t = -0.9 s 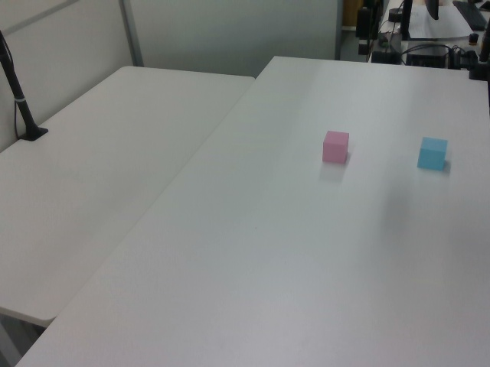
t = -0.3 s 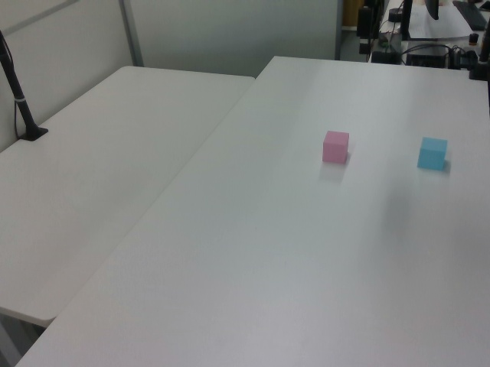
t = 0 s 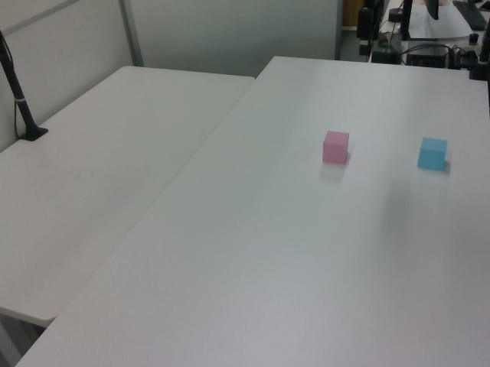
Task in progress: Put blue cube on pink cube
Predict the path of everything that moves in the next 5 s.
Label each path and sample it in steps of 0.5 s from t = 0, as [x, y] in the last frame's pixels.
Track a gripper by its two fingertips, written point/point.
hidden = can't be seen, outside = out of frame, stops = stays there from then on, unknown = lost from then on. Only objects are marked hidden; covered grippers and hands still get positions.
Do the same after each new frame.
blue cube: [433, 154] [433, 154] [433, 154] [433, 154] [433, 154] [433, 154] [433, 154] [433, 154] [433, 154] [435, 148] [439, 109]
gripper: [373, 41]/[364, 56] [373, 42]/[364, 57] [378, 41]/[370, 56] [422, 40]/[417, 55] [464, 51]/[463, 66] [449, 105]/[447, 123] [442, 129]/[440, 147] [433, 144]/[432, 162] [433, 152]/[432, 164] [434, 149]/[433, 161] [441, 109]/[441, 121]

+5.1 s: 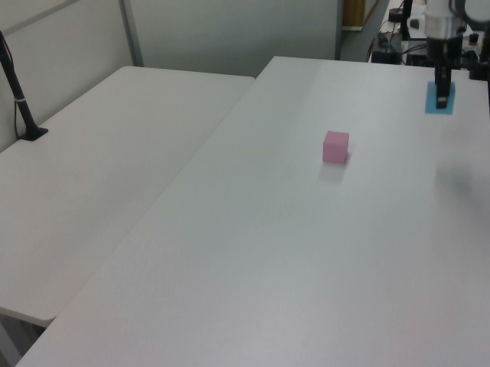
blue cube: [440, 98] [435, 58] [381, 62] [339, 83] [333, 98] [335, 115] [338, 125] stops
gripper: [441, 98]/[441, 109] [435, 57]/[436, 67] [379, 61]/[377, 70] [340, 83]/[335, 93] [335, 98]/[330, 109] [339, 115]/[334, 126] [342, 123]/[338, 134] [341, 123]/[337, 137] [341, 116]/[335, 133] [351, 86]/[345, 102] [354, 60]/[344, 75]

